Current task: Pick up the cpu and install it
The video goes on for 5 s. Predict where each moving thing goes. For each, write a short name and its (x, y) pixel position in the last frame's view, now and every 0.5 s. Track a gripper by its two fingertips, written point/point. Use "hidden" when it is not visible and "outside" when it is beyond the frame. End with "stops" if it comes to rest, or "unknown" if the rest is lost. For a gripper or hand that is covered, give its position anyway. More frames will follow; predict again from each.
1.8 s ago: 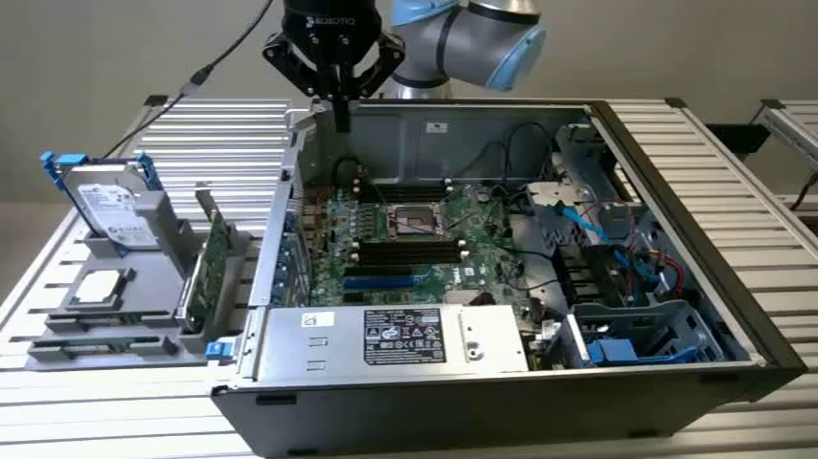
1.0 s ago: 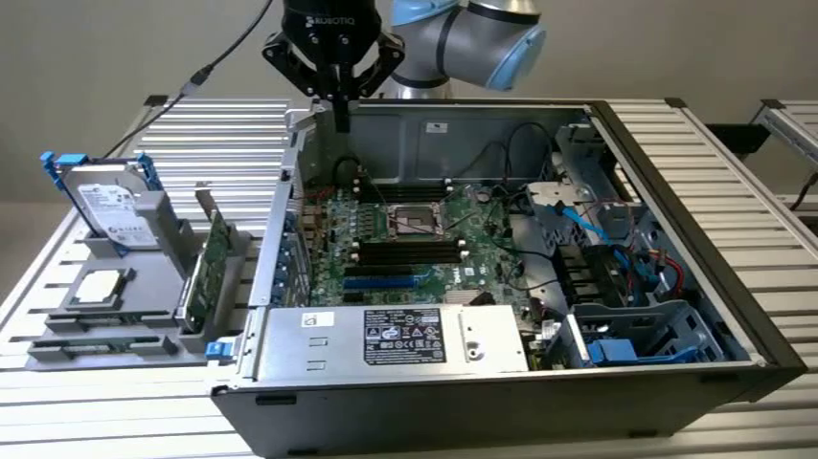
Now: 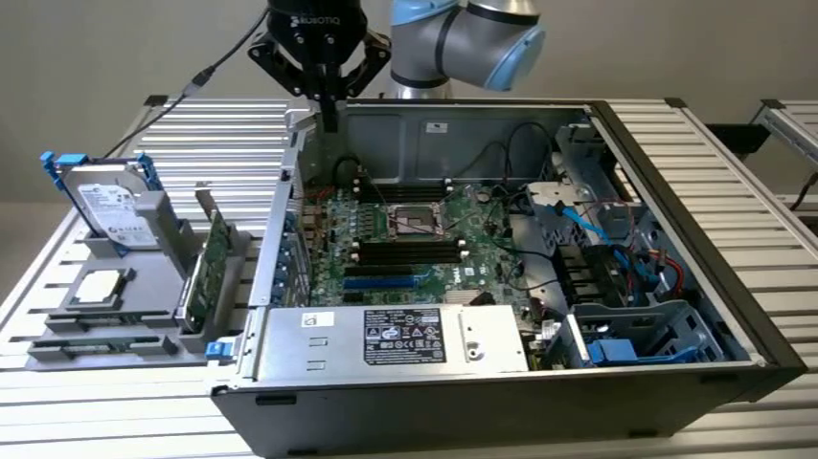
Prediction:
gripper: (331, 127)/(330, 127) (309, 127)/(308, 127) (287, 128)/(286, 128) (265, 128)/(264, 128) (243, 129)/(243, 129) (221, 130)/(221, 130) (198, 131)/(198, 131) (175, 133)/(175, 133) (152, 136)/(152, 136) (130, 140)/(129, 140) (107, 143)/(106, 143)

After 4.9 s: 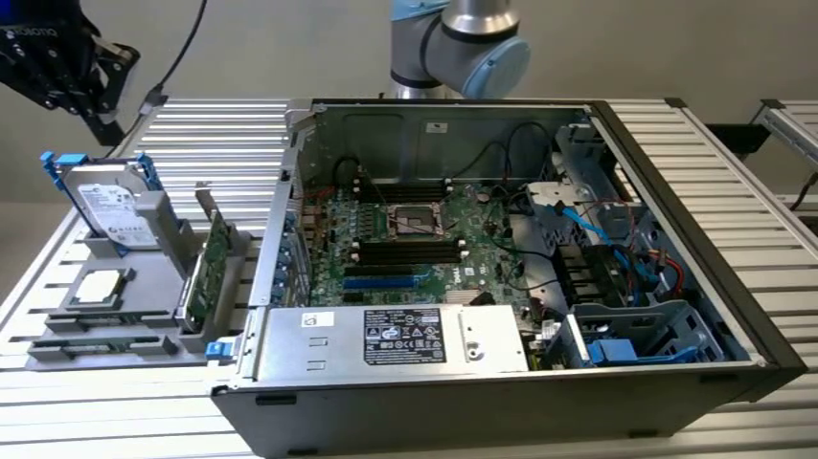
gripper: (111, 142)/(111, 142) (88, 146)/(87, 146) (65, 150)/(64, 150) (43, 155)/(42, 155) (21, 161)/(21, 161) (16, 164)/(16, 164) (16, 164)/(16, 164) (17, 164)/(16, 164) (19, 164)/(13, 164) (29, 164)/(3, 164) (33, 168)/(1, 167)

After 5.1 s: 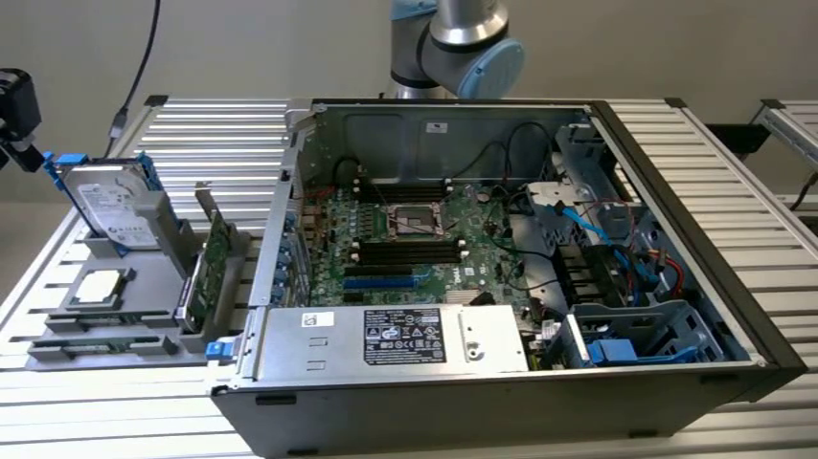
gripper: (34, 169)/(1, 169) (35, 180)/(2, 180) (36, 193)/(3, 193) (42, 204)/outside (45, 214)/outside (49, 222)/(3, 222) (53, 230)/(7, 231) (59, 237)/(13, 238) (68, 243)/(22, 245) (78, 248)/(33, 250) (85, 253)/(41, 256)

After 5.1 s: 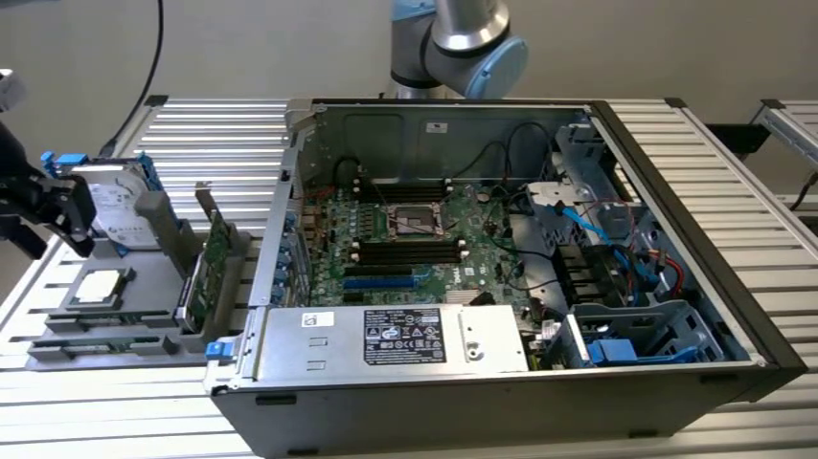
gripper: (86, 254)/(42, 257) (91, 259)/(48, 262) (96, 264)/(53, 267) (100, 269)/(58, 272) (104, 274)/(62, 276) (108, 278)/(67, 281) (111, 282)/(70, 284) (114, 282)/(68, 285) (113, 279)/(66, 281) stops

